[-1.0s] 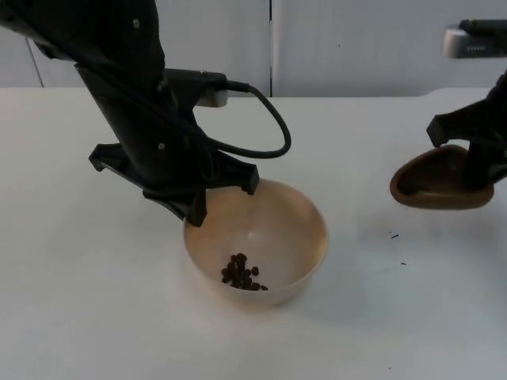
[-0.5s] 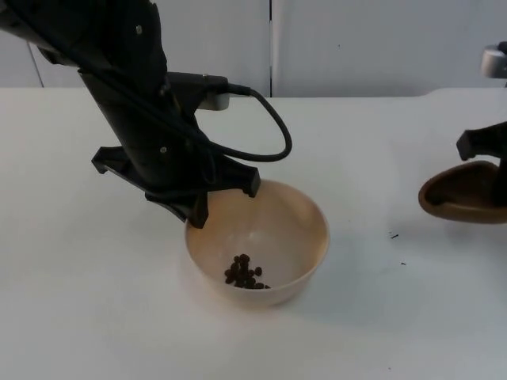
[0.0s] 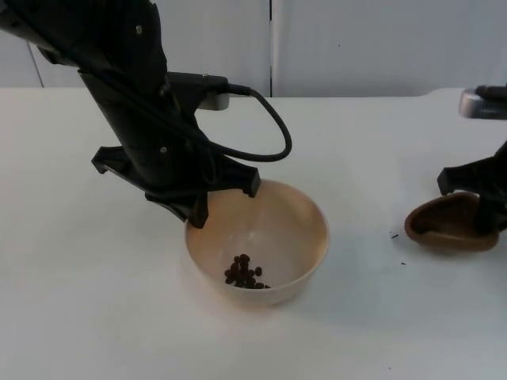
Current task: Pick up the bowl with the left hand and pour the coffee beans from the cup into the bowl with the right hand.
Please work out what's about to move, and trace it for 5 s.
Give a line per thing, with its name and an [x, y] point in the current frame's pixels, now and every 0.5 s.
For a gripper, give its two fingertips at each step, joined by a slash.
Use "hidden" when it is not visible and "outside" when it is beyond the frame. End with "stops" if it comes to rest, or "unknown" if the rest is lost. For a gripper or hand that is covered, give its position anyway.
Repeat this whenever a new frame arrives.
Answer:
shallow brown wooden cup: [452, 223] [448, 239] stops
robot's left gripper: [199, 219]/[200, 219] [199, 219]/[200, 219] [199, 219]/[200, 219] [192, 219]/[207, 221] [178, 217]/[220, 224] [174, 210]/[216, 217] [148, 76]/[199, 81] outside outside outside outside
robot's right gripper: [478, 225]/[487, 226] [474, 243]/[482, 243] [474, 243]/[482, 243] [473, 242]/[482, 243] [451, 239]/[503, 244] [459, 183]/outside outside outside outside outside outside

